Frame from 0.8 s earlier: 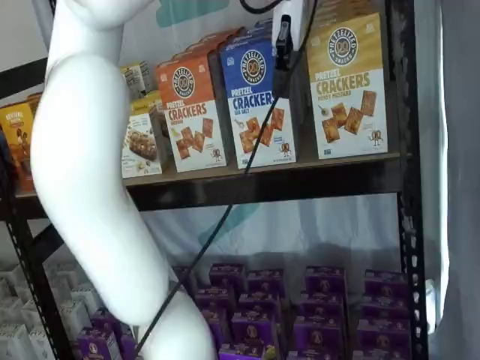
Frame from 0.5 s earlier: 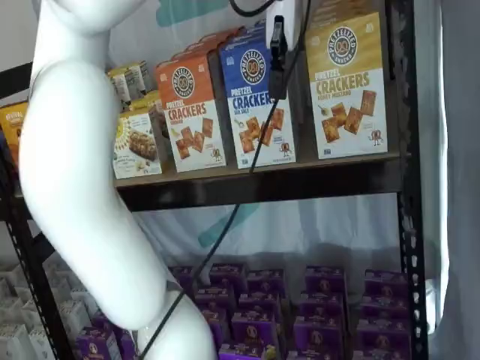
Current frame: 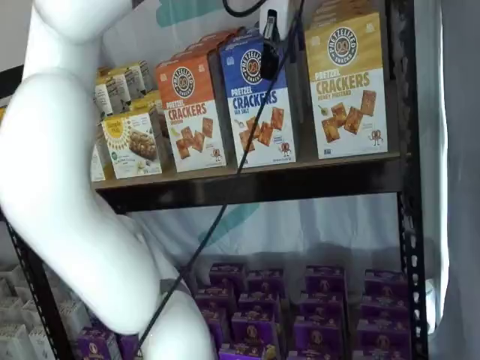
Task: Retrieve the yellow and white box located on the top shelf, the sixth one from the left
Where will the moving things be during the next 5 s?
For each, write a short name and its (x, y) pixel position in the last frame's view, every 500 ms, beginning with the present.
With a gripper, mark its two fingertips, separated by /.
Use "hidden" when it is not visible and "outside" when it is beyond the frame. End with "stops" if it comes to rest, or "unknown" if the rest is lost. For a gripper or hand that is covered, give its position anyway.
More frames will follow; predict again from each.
gripper: (269, 78)/(280, 46) (278, 51)/(289, 11) (297, 45)/(306, 7) (305, 49)/(311, 13) (310, 53)/(316, 18) (316, 56)/(320, 24) (315, 54)/(320, 26) (315, 56)/(319, 30) (320, 60)/(323, 36) (322, 59)/(325, 35) (322, 55)/(325, 34)

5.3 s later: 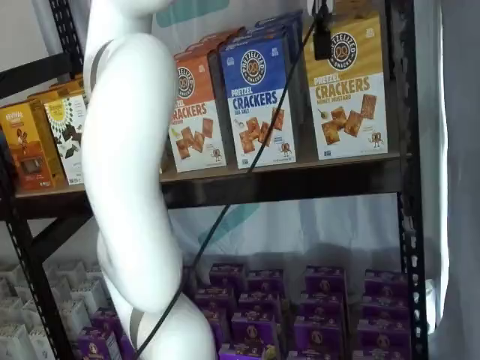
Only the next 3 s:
yellow and white cracker box: (347, 88) (346, 88) (344, 85) (340, 83) (335, 85) (318, 106) (287, 128)
gripper: (323, 54)/(325, 35) (323, 52)/(324, 35) (322, 50)/(324, 33) (319, 45)/(321, 27) (312, 46)/(315, 28) (292, 65)/(297, 48) (261, 88)/(268, 71)

